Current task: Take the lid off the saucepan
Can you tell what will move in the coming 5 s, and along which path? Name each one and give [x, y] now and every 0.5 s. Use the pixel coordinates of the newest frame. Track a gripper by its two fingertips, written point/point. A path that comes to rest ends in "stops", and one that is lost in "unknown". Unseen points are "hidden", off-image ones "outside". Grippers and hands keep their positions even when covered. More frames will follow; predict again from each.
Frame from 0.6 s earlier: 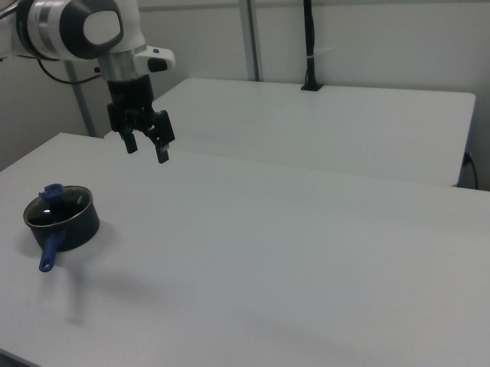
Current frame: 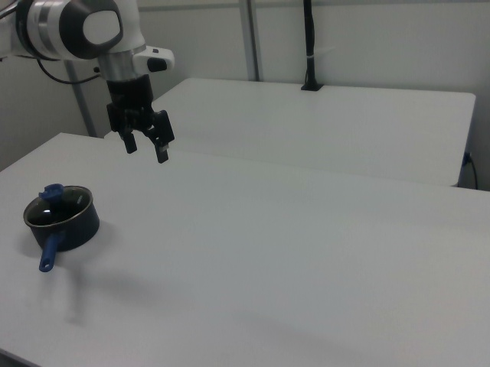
glass lid with blue knob: [58, 205] [58, 205] [58, 205] [58, 205] [58, 205] [58, 205] [57, 206] [65, 204] [96, 196] [133, 217] [170, 239]
gripper: [163, 161]/[134, 152] [125, 156]/[93, 151] [72, 168]/[39, 166] [65, 189]/[34, 187] [67, 190]/[38, 187] [64, 191]/[39, 189] [62, 195]/[41, 194] [60, 192]/[40, 191] [100, 185]/[81, 184] [164, 211]/[143, 208] [194, 235]/[174, 232]

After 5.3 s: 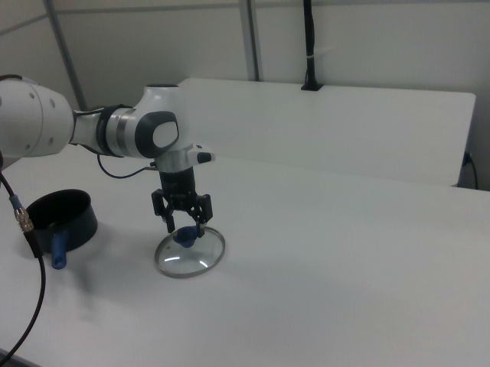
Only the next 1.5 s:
gripper: [200, 236]/[174, 233] [198, 209]/[168, 204] [167, 163]/[138, 157] unknown

